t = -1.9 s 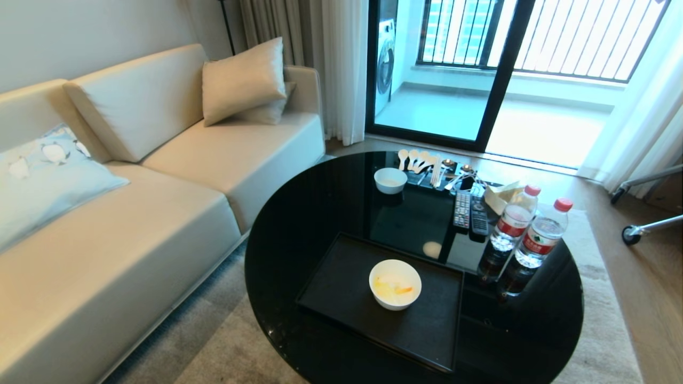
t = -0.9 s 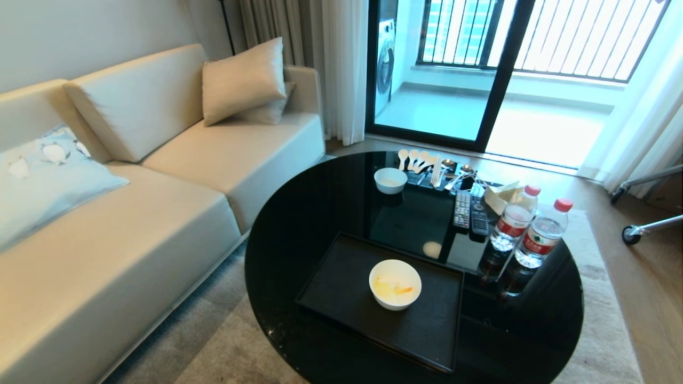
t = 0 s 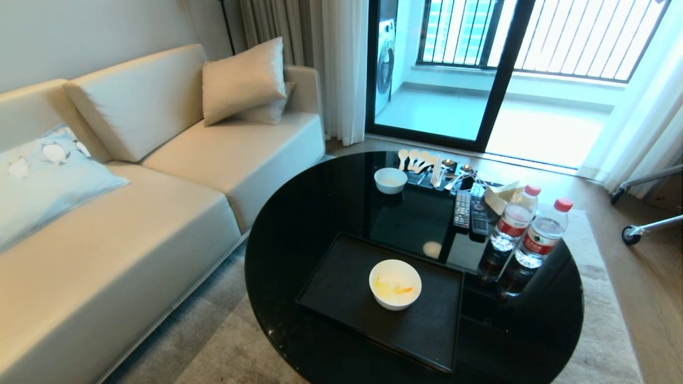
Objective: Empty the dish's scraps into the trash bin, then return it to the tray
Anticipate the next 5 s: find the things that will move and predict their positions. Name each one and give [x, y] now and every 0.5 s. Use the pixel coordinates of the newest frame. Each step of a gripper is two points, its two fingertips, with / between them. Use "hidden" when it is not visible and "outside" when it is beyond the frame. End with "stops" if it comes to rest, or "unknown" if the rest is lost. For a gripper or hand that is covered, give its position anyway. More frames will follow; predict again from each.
robot's right gripper: outside [588, 238]/[588, 237] [486, 240]/[486, 239] [429, 247]/[430, 247] [426, 268]/[427, 268] [428, 271]/[436, 271] [415, 277]/[446, 275] [406, 278]/[445, 277] [399, 277]/[440, 277] [403, 279]/[444, 280] [403, 280]/[444, 281]

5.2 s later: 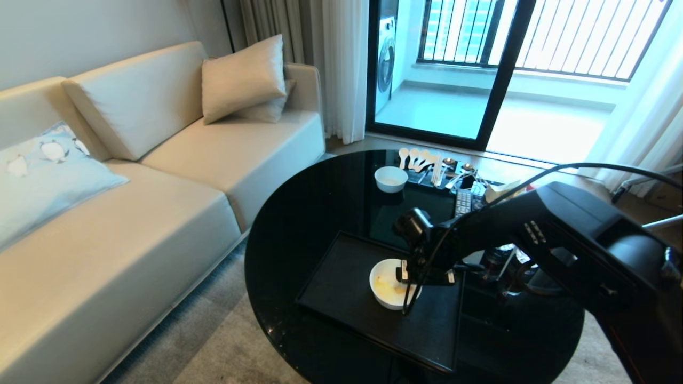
white bowl: [395, 285] [395, 285] [399, 284] [400, 281] [405, 279] [420, 277] [457, 282] [507, 299] [545, 321] [583, 342] [601, 351]
food scraps: [395, 287] [395, 287] [398, 285] [399, 281] [403, 280] [417, 279] [453, 286] [501, 304] [536, 324] [571, 345] [588, 355]
robot's right gripper: [402, 279]/[442, 280] [402, 282]/[441, 282] [417, 284]/[427, 284] [421, 286]/[422, 286] [426, 284]/[427, 284] [443, 281]/[445, 281] [476, 285]/[478, 285] [546, 314]/[548, 315] [616, 365]/[619, 366] [629, 372]/[632, 373] [630, 369]/[633, 370]

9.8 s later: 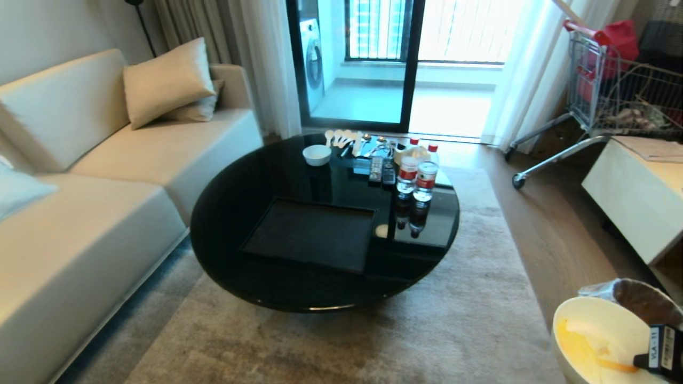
white bowl: [605, 346] [606, 346] [606, 345] [605, 344] [605, 343] [605, 343] [606, 341] [605, 340] [604, 339] [599, 336] [597, 331]
food scraps: [592, 348] [593, 348] [593, 347] [593, 346] [592, 346] [592, 345] [593, 343] [593, 342] [591, 341] [586, 337] [584, 331]
robot's right gripper: [635, 362]/[638, 363] [635, 362]/[638, 363] [635, 361]/[638, 362] [635, 362]/[638, 363] [633, 358]/[636, 360] [633, 357]/[636, 359] [633, 356]/[636, 357] [633, 356]/[636, 357] [632, 356]/[635, 357] [625, 351]/[628, 352] [624, 343]/[626, 344]

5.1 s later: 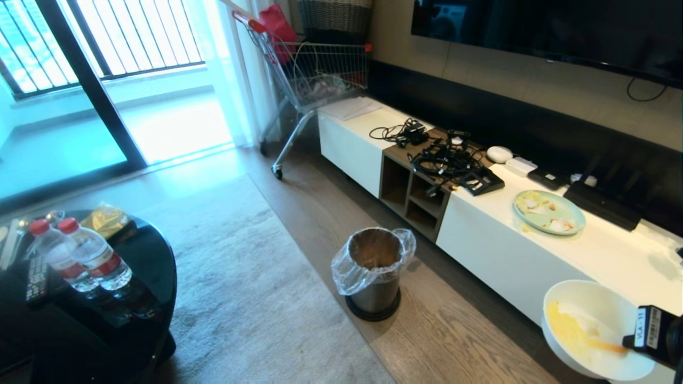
white bowl: [597, 331] [591, 314] [577, 289] [560, 261] [547, 239] [540, 222] [536, 206] [532, 183] [508, 149] [472, 119] [446, 107]
food scraps: [584, 331] [579, 314] [566, 290] [550, 262] [538, 241] [531, 224] [528, 208] [524, 185] [500, 151] [465, 121] [440, 109]
robot's right gripper: [623, 342]/[626, 343] [617, 327]/[619, 328] [601, 298]/[603, 299] [584, 277]/[586, 278] [570, 253]/[573, 254] [560, 236]/[562, 237] [557, 217]/[559, 218] [557, 201]/[559, 202] [536, 157]/[538, 157] [492, 121]/[493, 121] [470, 100]/[472, 100]

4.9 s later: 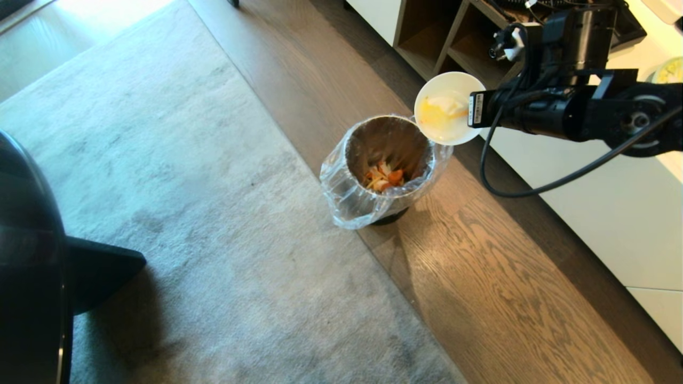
white bowl: [450, 109] [435, 100] [419, 92] [403, 99] [394, 94] [395, 99] [404, 100] [406, 102] [400, 96] [396, 81] [391, 70]
food scraps: [444, 111] [429, 103] [414, 95] [398, 102] [388, 106] [391, 111] [400, 112] [401, 115] [394, 132] [388, 158] [383, 176]
robot's right gripper: [474, 104]/[476, 104] [462, 82]/[464, 82] [450, 61]/[452, 60] [424, 74]/[426, 73] [417, 68]/[418, 66] [407, 75]/[409, 73] [426, 74]/[428, 72] [426, 78]/[427, 77] [407, 77]/[408, 75] [409, 52]/[410, 50] [406, 38]/[407, 36]

